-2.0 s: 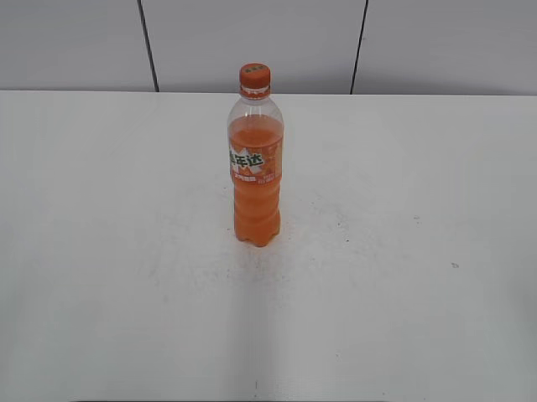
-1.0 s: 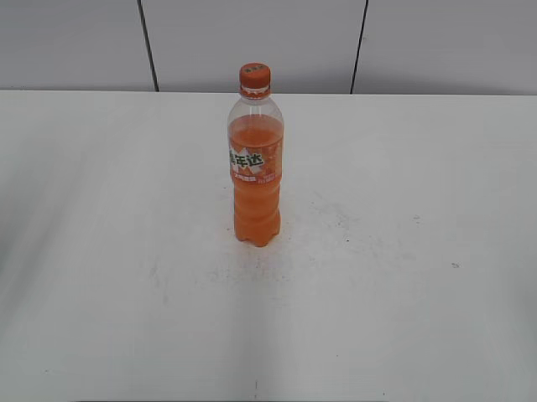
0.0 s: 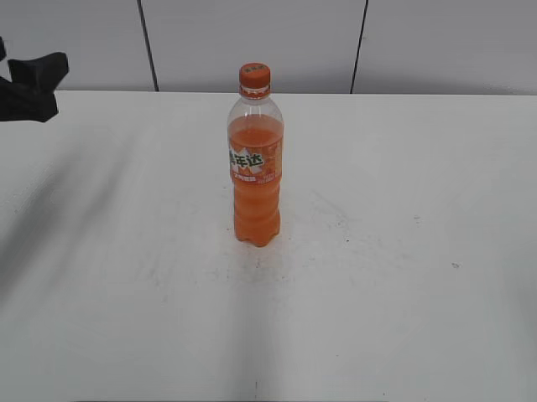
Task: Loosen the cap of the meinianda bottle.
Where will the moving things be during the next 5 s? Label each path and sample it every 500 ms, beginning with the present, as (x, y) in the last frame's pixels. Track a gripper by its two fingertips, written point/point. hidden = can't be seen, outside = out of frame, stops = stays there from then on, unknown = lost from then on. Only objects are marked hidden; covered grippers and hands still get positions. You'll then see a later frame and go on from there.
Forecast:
robot's left gripper: (12, 48)/(54, 58) (105, 134)/(128, 158) (161, 165)/(164, 195) (220, 169)/(219, 198) (268, 175)/(268, 203) (283, 178)/(283, 201) stops

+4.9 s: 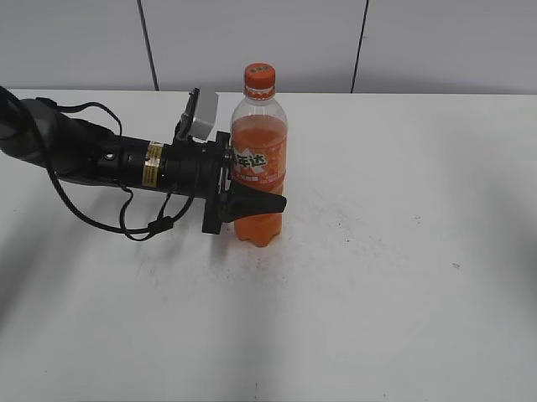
orange soda bottle: (259, 164) (259, 163) (259, 162) (259, 162) (259, 162) (260, 163) (264, 164) (270, 165) stops
orange bottle cap: (260, 75) (260, 75) (260, 74) (260, 74) (260, 74) (261, 74) (267, 76) (276, 77) stops
robot's left gripper: (283, 177)/(284, 198) (283, 176)/(284, 198) (283, 175)/(284, 196) (283, 175)/(284, 196) (283, 175)/(285, 196) (283, 175)/(285, 197) (293, 181)/(294, 203) stops
robot's right gripper: outside outside (510, 40)/outside (467, 28)/(513, 31) (375, 19)/(420, 24) (326, 22)/(373, 29) (295, 31)/(341, 36) (258, 51)/(304, 52) (254, 55)/(300, 55) (255, 59)/(301, 59) (259, 72)/(304, 70)

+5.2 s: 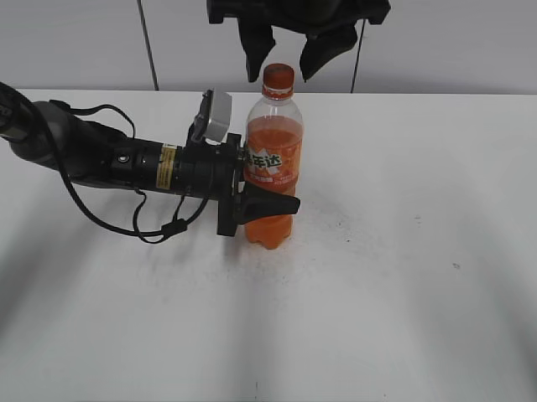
orange bottle cap: (279, 76) (278, 76) (278, 76) (277, 76) (276, 76) (275, 77) (273, 79) (272, 80) (270, 80) (269, 80) (267, 63)
robot's right gripper: (259, 72)/(304, 70) (261, 72)/(302, 70) (268, 72)/(294, 71) (269, 74)/(293, 69) (269, 77)/(289, 65) (267, 79)/(285, 66) (266, 84)/(277, 66) (267, 87)/(270, 67) (269, 88)/(266, 67) (269, 87)/(266, 65) (271, 75)/(268, 52)

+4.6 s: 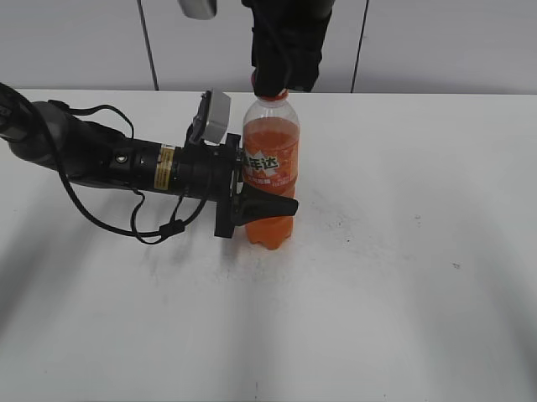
orange bottle cap: (269, 80) (267, 59) (302, 21) (364, 102) (426, 184) (452, 225) (444, 228) (437, 231) stops
robot's left gripper: (295, 180)/(296, 202) (295, 179)/(296, 201) (295, 180)/(296, 202) (295, 180)/(296, 202) (295, 180)/(296, 202) (295, 180)/(296, 202) (295, 179)/(296, 201) (295, 179)/(296, 200) (297, 154)/(300, 185) (299, 115)/(303, 148) (299, 58)/(303, 96)
robot's right gripper: (269, 87)/(266, 65) (270, 68)/(268, 46) (305, 20)/(318, 3) (429, 81)/(448, 77) (442, 204)/(461, 202) (448, 231)/(466, 229) (442, 231)/(473, 227) (443, 217)/(479, 212) (450, 159)/(487, 153) (460, 122)/(499, 117) (479, 78)/(521, 72)

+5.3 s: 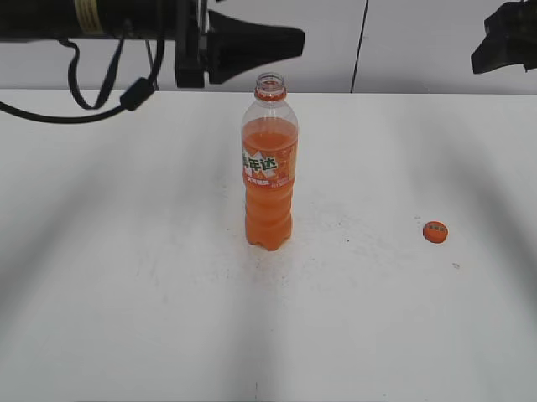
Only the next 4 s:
robot's left gripper: outside/(296, 29) outside (26, 21)/(77, 37) outside outside outside stops
robot's right gripper: (485, 67)/(527, 61) (506, 61)/outside (524, 77)/outside outside outside outside stops

